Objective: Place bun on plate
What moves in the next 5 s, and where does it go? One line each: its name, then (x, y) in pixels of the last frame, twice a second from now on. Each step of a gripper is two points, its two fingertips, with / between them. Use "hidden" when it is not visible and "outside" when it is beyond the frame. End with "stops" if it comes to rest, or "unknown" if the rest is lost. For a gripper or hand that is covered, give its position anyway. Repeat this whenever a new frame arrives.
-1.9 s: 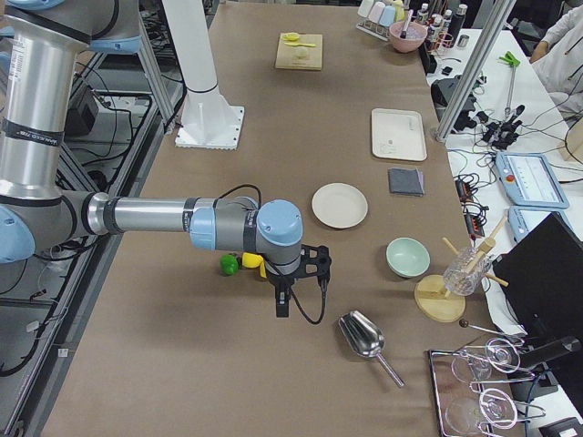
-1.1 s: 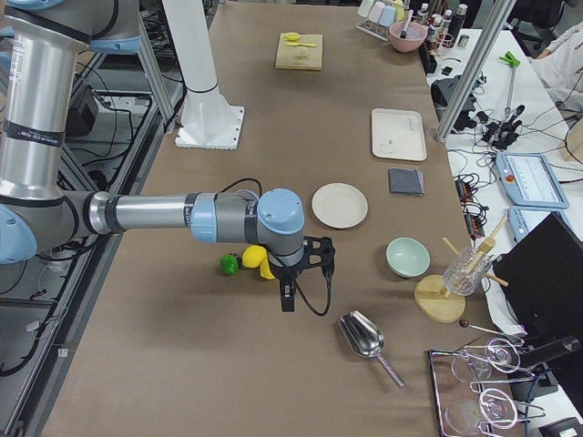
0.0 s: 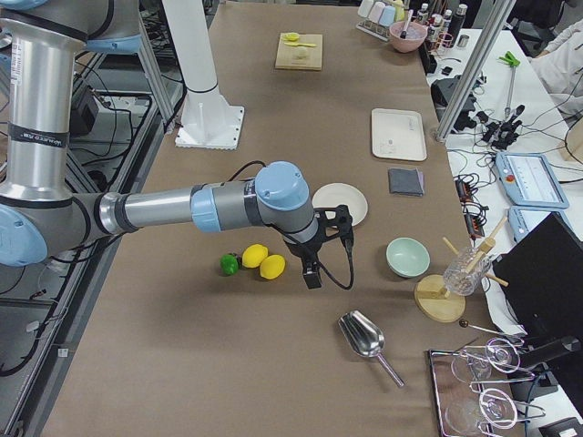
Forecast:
round cream plate: (340, 206) (340, 206) (340, 206) (340, 206) (340, 206) (337, 177) (334, 146) (323, 122) (309, 113) stops
robot's left gripper: outside/(347, 5) outside/(344, 5) outside/(344, 5) outside/(343, 5) outside/(343, 6) outside/(343, 6) outside/(343, 6) (350, 2)/(343, 9) (349, 3)/(342, 10) (347, 4)/(341, 11) (329, 20)/(325, 25)
robot's right gripper: (314, 248)/(318, 281) (324, 234)/(323, 263) (338, 226)/(335, 250) (337, 217)/(333, 237) (330, 222)/(328, 230) (331, 207)/(330, 208) (330, 165)/(329, 166) (313, 135)/(313, 135) (297, 126)/(297, 126) (309, 120)/(303, 130) (329, 119)/(321, 137)

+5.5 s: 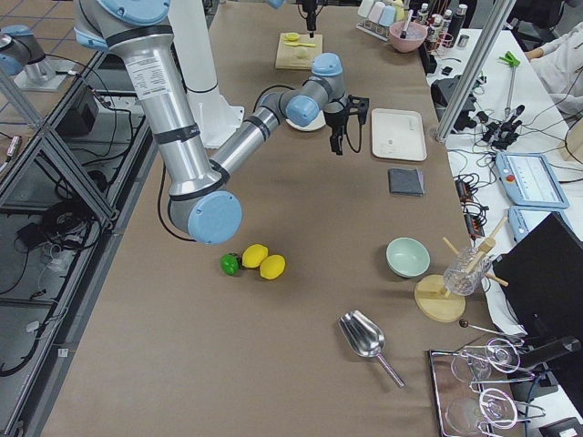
small pale bun: (302, 53) (302, 53) (302, 53) (307, 56) (311, 64) (311, 83) (310, 102) (310, 112) stops
robot's left gripper: (313, 34)/(311, 40) (307, 46)/(306, 53) (304, 51)/(302, 58) (305, 57)/(304, 58) (315, 68)/(315, 69) (318, 94)/(318, 95) (312, 112)/(312, 113) (310, 110)/(310, 114) (311, 104)/(311, 108) (319, 74)/(319, 80) (339, 27)/(335, 35)
robot's right gripper: (344, 136)/(340, 155) (348, 159)/(349, 180) (348, 162)/(349, 183) (350, 163)/(350, 185) (348, 183)/(349, 206) (334, 220)/(337, 246) (311, 246)/(315, 275) (306, 251)/(309, 281) (306, 252)/(309, 282) (304, 256)/(306, 286) (302, 260)/(303, 290)

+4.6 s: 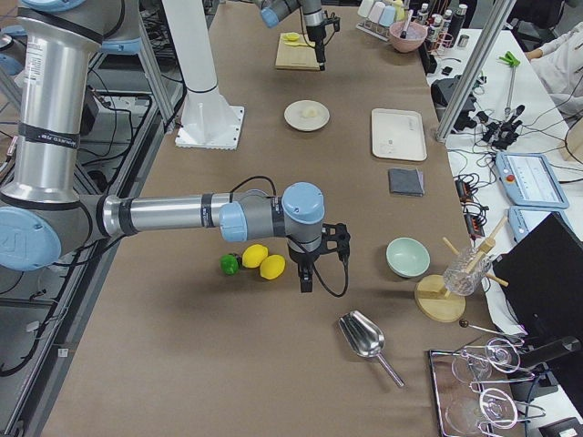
robot's left gripper: (324, 62)/(323, 70) (343, 14)/(339, 21) outside outside outside stops
robot's right gripper: (304, 257)/(306, 287) (300, 261)/(301, 292) (295, 269)/(298, 300) (277, 283)/(277, 316) (273, 286)/(271, 320) stops

